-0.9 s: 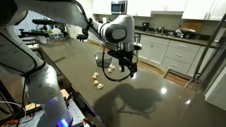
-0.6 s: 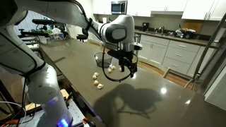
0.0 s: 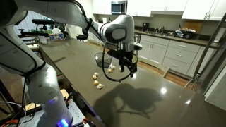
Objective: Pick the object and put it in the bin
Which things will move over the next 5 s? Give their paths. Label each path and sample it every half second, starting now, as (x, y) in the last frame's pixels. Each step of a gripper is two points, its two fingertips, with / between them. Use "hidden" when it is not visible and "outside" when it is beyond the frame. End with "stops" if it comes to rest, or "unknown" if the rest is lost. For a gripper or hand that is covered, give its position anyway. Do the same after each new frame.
black robot gripper: (123, 72)/(132, 77) (115, 69)/(125, 74) (109, 69)/(120, 73) (104, 68)/(115, 71) (103, 68)/(113, 70) (103, 68)/(113, 70) (103, 69)/(114, 70) (104, 69)/(114, 70) (105, 71)/(114, 71) (108, 71)/(113, 71) (110, 69)/(113, 69)

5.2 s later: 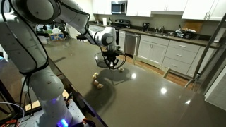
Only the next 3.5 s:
small orange and white ball: (111, 68) (110, 62) (107, 58) (105, 57) (104, 56) (104, 60) (105, 63) (105, 62)
black robot gripper: (110, 68)/(113, 68) (108, 62)/(112, 62) (106, 59)/(109, 59) (103, 58)/(106, 57) (102, 57)/(105, 57) (101, 55)/(108, 55) (100, 53)/(109, 53) (101, 52)/(109, 53)

